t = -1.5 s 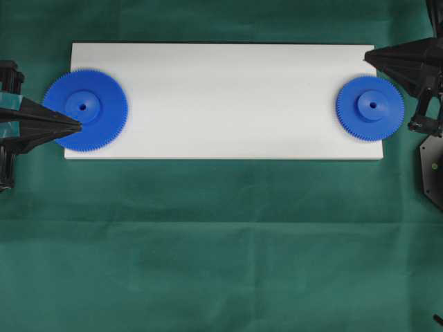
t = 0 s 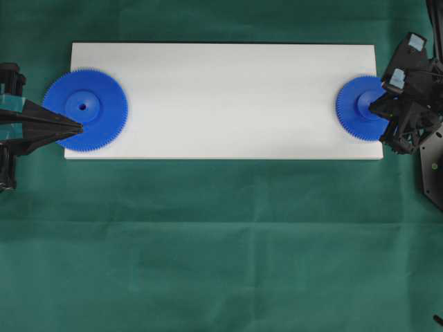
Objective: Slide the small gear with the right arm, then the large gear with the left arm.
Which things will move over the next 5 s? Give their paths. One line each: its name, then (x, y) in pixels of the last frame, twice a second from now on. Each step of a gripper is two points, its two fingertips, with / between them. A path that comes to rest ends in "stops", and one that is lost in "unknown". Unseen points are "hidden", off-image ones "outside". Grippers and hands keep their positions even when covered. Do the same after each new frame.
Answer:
small blue gear: (370, 109) (370, 109) (370, 108) (367, 107) (363, 105) (338, 108) (258, 106) (171, 107) (147, 114) (149, 115) (172, 117)
large blue gear: (85, 110) (85, 110) (85, 110) (85, 110) (85, 110) (85, 110) (85, 110) (83, 110) (72, 111) stops
robot's left gripper: (74, 124)/(74, 124) (74, 125)/(74, 125) (74, 126)/(74, 126) (75, 127)/(75, 127) (75, 127)/(75, 127) (74, 128)/(74, 128) (74, 131)/(74, 131) (72, 135)/(72, 135) (65, 135)/(65, 135) stops
robot's right gripper: (368, 117)/(379, 100) (368, 113)/(381, 97) (368, 113)/(381, 97) (363, 113)/(376, 97) (362, 113)/(375, 97) (343, 120)/(355, 103) (259, 116)/(269, 98) (164, 118)/(172, 98) (147, 122)/(153, 101) (147, 122)/(153, 101) (172, 125)/(178, 104)

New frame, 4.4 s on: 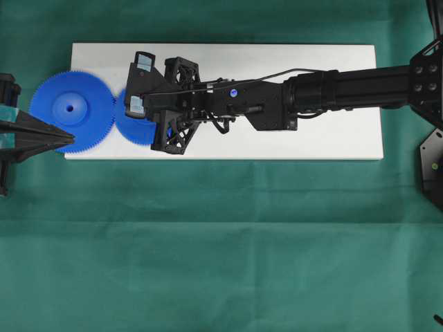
small blue gear: (147, 114) (161, 118) (232, 115) (295, 111) (320, 108) (337, 107) (347, 107) (353, 106) stops
robot's left gripper: (65, 135)/(65, 135) (65, 135)/(65, 135) (65, 136)/(65, 136) (65, 136)/(65, 136) (66, 136)/(66, 136) (68, 137)/(68, 137) (70, 138)/(70, 138) (70, 138)/(70, 138) (71, 131)/(71, 131) (71, 131)/(71, 131) (71, 107)/(71, 107)
robot's right gripper: (147, 122)/(153, 101) (163, 124)/(169, 103) (236, 120)/(246, 102) (308, 123)/(320, 107) (327, 115)/(340, 101) (347, 114)/(361, 101) (350, 110)/(364, 97) (346, 97)/(359, 81) (339, 93)/(349, 75) (343, 97)/(350, 77) (346, 103)/(353, 83)

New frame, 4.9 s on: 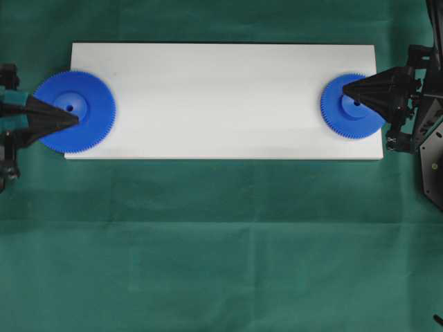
small blue gear: (354, 106) (354, 106) (354, 106) (354, 106) (354, 106) (354, 106) (354, 106) (354, 106) (354, 106) (354, 106) (369, 107)
large blue gear: (72, 111) (72, 111) (72, 111) (72, 111) (72, 111) (72, 111) (74, 111) (76, 110) (149, 104) (243, 96) (296, 109)
robot's left gripper: (73, 118)/(73, 118) (62, 91)/(62, 91) (63, 99)/(63, 99) (67, 108)/(67, 108) (67, 102)/(67, 102) (68, 100)/(68, 100) (74, 97)/(74, 97) (75, 97)/(75, 97) (126, 97)/(126, 97) (249, 94)/(249, 94) (305, 107)/(305, 107)
robot's right gripper: (347, 102)/(353, 82) (346, 105)/(352, 84) (342, 109)/(347, 88) (340, 113)/(345, 92) (340, 115)/(345, 94) (340, 117)/(345, 96) (340, 118)/(345, 97) (340, 120)/(344, 99) (340, 121)/(344, 99) (340, 126)/(344, 104) (345, 129)/(348, 108)

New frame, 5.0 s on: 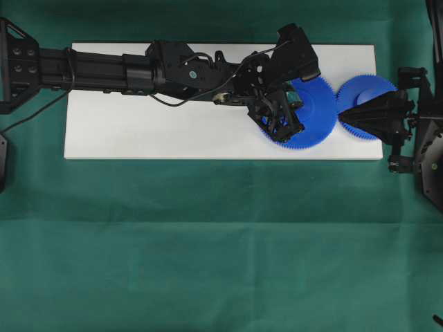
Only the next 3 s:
large blue gear: (297, 109) (297, 109) (289, 109) (219, 104) (153, 104) (108, 107) (94, 109)
robot's left gripper: (305, 107)/(305, 107) (303, 108)/(303, 108) (302, 108)/(302, 108) (245, 108)/(245, 108) (142, 101)/(142, 101) (95, 106)/(95, 106) (87, 106)/(87, 106)
robot's right gripper: (345, 129)/(349, 108) (357, 128)/(359, 105) (357, 128)/(359, 106) (357, 134)/(358, 111) (357, 137)/(358, 114) stops

